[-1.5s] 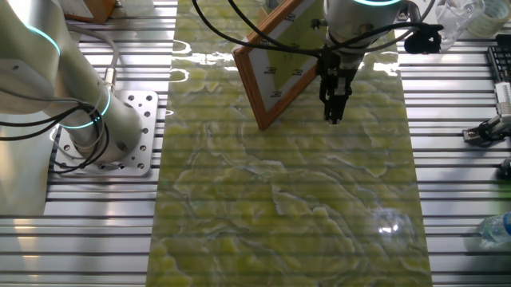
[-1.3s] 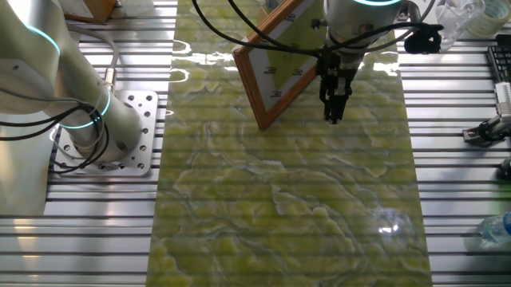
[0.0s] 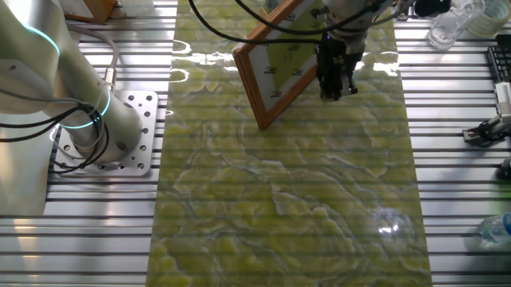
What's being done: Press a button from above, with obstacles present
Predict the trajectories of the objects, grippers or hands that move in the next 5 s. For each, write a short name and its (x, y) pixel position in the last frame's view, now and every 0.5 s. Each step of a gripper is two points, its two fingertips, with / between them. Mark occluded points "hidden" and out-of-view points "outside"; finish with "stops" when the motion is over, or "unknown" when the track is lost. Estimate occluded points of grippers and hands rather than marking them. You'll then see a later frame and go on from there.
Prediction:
black two-finger gripper: (335, 99)/(354, 92) (335, 81)/(356, 72) (335, 62)/(358, 53) (336, 44)/(358, 35) (337, 27)/(356, 19) (339, 9)/(354, 2) (340, 9)/(354, 1) outside outside outside outside

